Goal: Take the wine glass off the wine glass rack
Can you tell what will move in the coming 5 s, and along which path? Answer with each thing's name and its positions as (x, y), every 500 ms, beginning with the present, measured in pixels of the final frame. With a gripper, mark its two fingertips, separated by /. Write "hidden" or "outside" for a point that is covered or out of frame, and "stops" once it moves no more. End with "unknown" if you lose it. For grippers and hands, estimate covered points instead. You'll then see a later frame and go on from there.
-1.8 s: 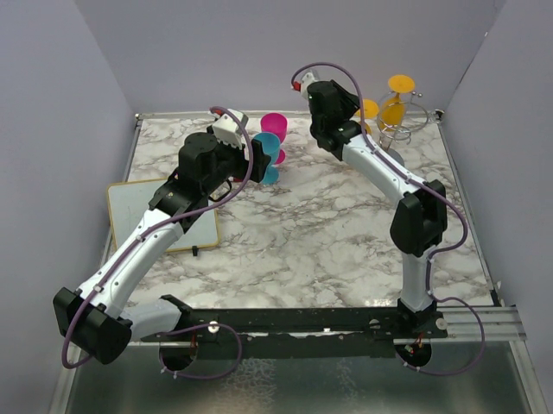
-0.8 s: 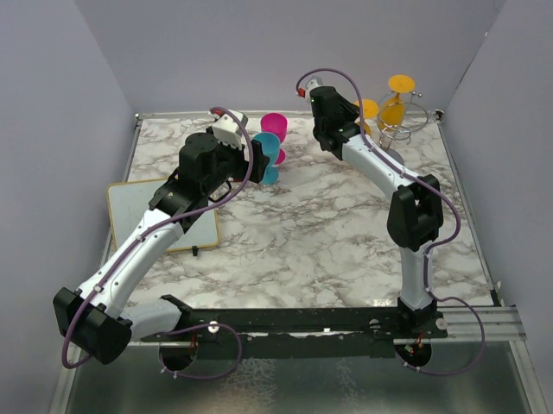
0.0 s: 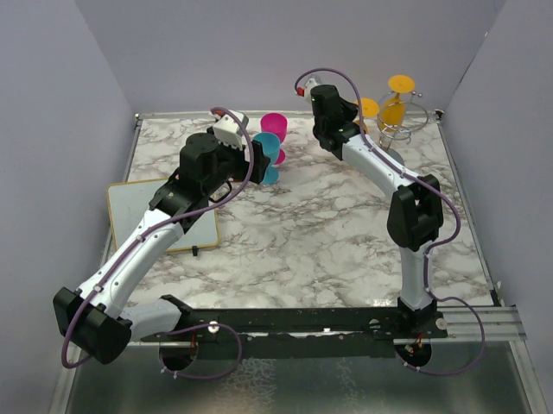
yellow plastic wine glass: (360, 121) (360, 119) (359, 115) (353, 109) (340, 103) (320, 111) (300, 152) (295, 178) (292, 181) (290, 183) (280, 188)
robot's left gripper: (243, 149)/(269, 158) (244, 149)/(270, 159) (243, 149)/(270, 159) (243, 149)/(270, 158) (242, 149)/(269, 158) (206, 139)/(240, 145) (224, 147)/(253, 153) (260, 172)/(278, 172) (265, 181)/(274, 180) (269, 184)/(269, 184) (259, 189)/(259, 189)
robot's right gripper: (355, 107)/(356, 106) (358, 105)/(359, 104) (355, 100)/(355, 99) (346, 98)/(347, 97) (334, 89)/(335, 88) (368, 82)/(369, 82) (335, 146)/(335, 146) (329, 172)/(329, 172) (327, 175)/(328, 175) (324, 179)/(325, 179) (323, 178)/(332, 180)

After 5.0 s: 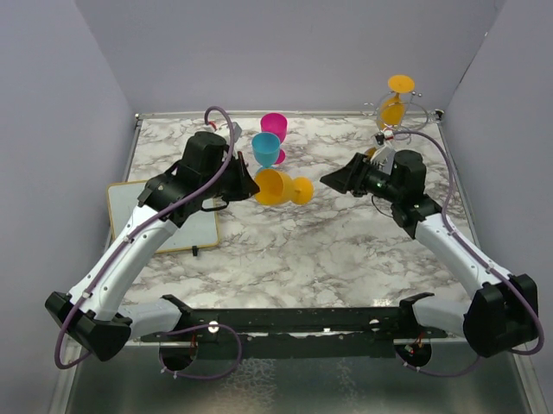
yellow plastic wine glass: (280, 188) (271, 188) (265, 186) (267, 183) (265, 181) stops
robot's left gripper: (259, 188)/(259, 188) (249, 190)/(249, 190) (250, 182)/(250, 182) (253, 180)/(253, 180) (251, 177)/(253, 177) (244, 171)/(259, 173) (229, 156)/(254, 163) (221, 160)/(248, 171) stops
robot's right gripper: (322, 178)/(332, 180) (352, 158)/(376, 152) (356, 160)/(382, 161) (363, 158)/(390, 162) (364, 160)/(391, 165) (362, 163)/(391, 163) (368, 155)/(400, 152) (376, 116)/(413, 116) (380, 80)/(418, 82) (386, 76)/(420, 77) (386, 79)/(418, 80)

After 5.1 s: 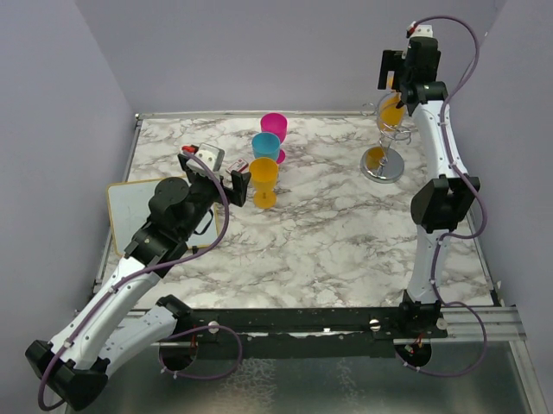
robot's right gripper: (386, 79)/(418, 80) (385, 77)/(417, 79) (398, 72)/(427, 79) (413, 65)/(427, 75) (408, 70)/(419, 79) (408, 74)/(417, 81) stops

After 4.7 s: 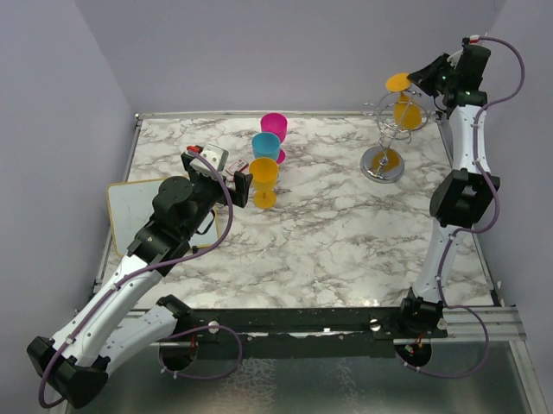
yellow plastic wine glass: (404, 103) (404, 98) (404, 93) (402, 89) (406, 79) (421, 58) (415, 63) (388, 108) (357, 133) (335, 136) (334, 128)
robot's left gripper: (220, 161)/(252, 174) (220, 161)/(252, 174) (220, 161)/(252, 174) (221, 161)/(252, 175) (222, 162)/(254, 175) (222, 163)/(253, 175) (226, 162)/(256, 171) (254, 163)/(277, 168) (286, 163)/(296, 166) (296, 152)/(299, 154) (302, 149)/(298, 151)
robot's right gripper: (408, 78)/(409, 79) (411, 77)/(411, 78) (417, 69)/(417, 69) (415, 67)/(415, 67) (415, 62)/(415, 63) (436, 31)/(436, 32) (437, 45)/(437, 45) (414, 97)/(414, 97) (391, 117)/(391, 117) (370, 108)/(369, 109) (368, 106)/(367, 106)

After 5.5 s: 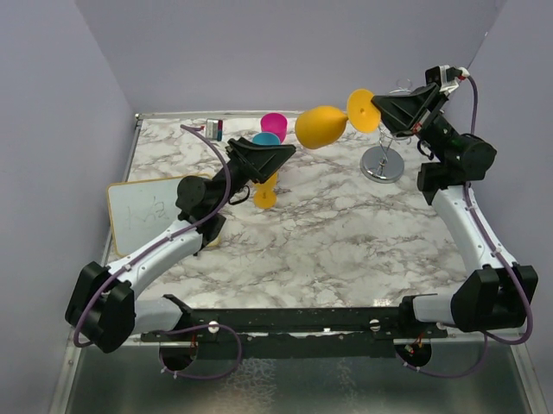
yellow plastic wine glass: (333, 122) (326, 128) (320, 132) (306, 139) (285, 152) (266, 171) (248, 216) (257, 217) (261, 216) (264, 217) (265, 218)
robot's left gripper: (294, 145)/(294, 147) (299, 142)/(292, 145) (301, 140)/(296, 141) (294, 142)/(294, 142) (262, 155)/(262, 155) (263, 175)/(264, 175) (256, 227)/(256, 227) (268, 222)/(268, 222) (275, 220)/(276, 220) (271, 220)/(281, 224) (263, 200)/(288, 210)
robot's right gripper: (372, 98)/(371, 99) (368, 102)/(367, 102) (363, 104)/(362, 104) (370, 103)/(345, 115) (364, 118)/(348, 130) (382, 116)/(388, 110) (335, 148)/(354, 132) (351, 156)/(381, 137) (359, 158)/(391, 139) stops

